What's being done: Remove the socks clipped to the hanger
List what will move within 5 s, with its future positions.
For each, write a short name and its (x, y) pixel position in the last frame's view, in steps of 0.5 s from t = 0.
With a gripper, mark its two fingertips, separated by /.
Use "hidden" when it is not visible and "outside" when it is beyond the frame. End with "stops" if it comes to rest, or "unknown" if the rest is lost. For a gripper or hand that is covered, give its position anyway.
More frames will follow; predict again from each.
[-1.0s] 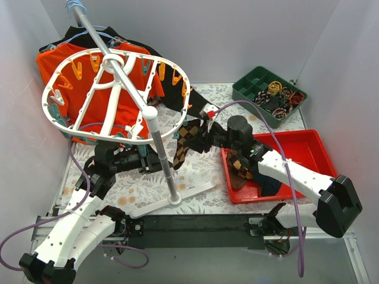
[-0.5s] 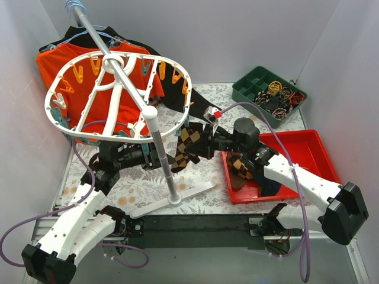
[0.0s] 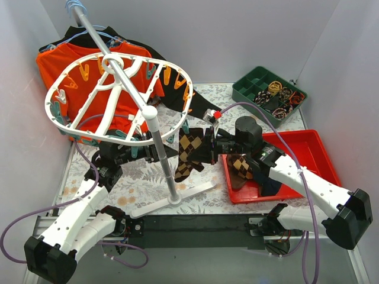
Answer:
brown argyle sock: (189, 153) (184, 156) (182, 159) (180, 161) (179, 162) (179, 163) (178, 165) (175, 170) stops
teal clothes clip: (185, 127) (182, 130) (181, 131) (180, 133) (180, 134) (180, 136) (181, 136) (182, 128) (188, 121) stops
robot's left gripper: (175, 152)/(178, 152) (178, 154)/(179, 154) (178, 157)/(179, 157) (178, 159)/(178, 159) (178, 160)/(178, 160) (178, 160)/(178, 160) (177, 163)/(177, 163) stops
robot's right gripper: (186, 157)/(186, 157) (179, 162)/(179, 162) (181, 164)/(184, 155) (178, 142)/(185, 127) (173, 140)/(178, 127) (174, 132)/(175, 129) (175, 130)/(175, 128) (176, 135)/(181, 126) (187, 157)/(196, 142) (188, 182)/(193, 166) (178, 177)/(186, 162)

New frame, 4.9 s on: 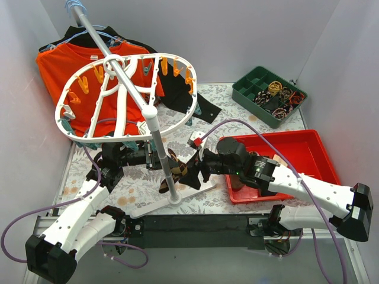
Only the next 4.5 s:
brown argyle sock: (175, 171) (173, 172) (176, 171) (204, 154) (239, 145) (251, 157) (255, 164) (259, 167) (261, 168) (264, 167)
teal clothes clip: (189, 121) (178, 132) (177, 135) (180, 133) (182, 130) (181, 131) (177, 135) stops
robot's left gripper: (178, 164)/(178, 164) (178, 164)/(178, 164) (178, 165)/(179, 164) (170, 162)/(174, 159) (160, 160)/(165, 156) (160, 167)/(164, 163) (161, 167)/(164, 163) (160, 169)/(163, 165) (157, 173)/(158, 170) (160, 174)/(161, 171)
robot's right gripper: (178, 180)/(186, 165) (179, 170)/(181, 165) (181, 169)/(181, 169) (206, 156)/(206, 156) (250, 143)/(250, 143) (258, 166)/(258, 166) (254, 161)/(268, 170) (247, 150)/(266, 153) (212, 170)/(222, 166) (222, 174)/(230, 172)

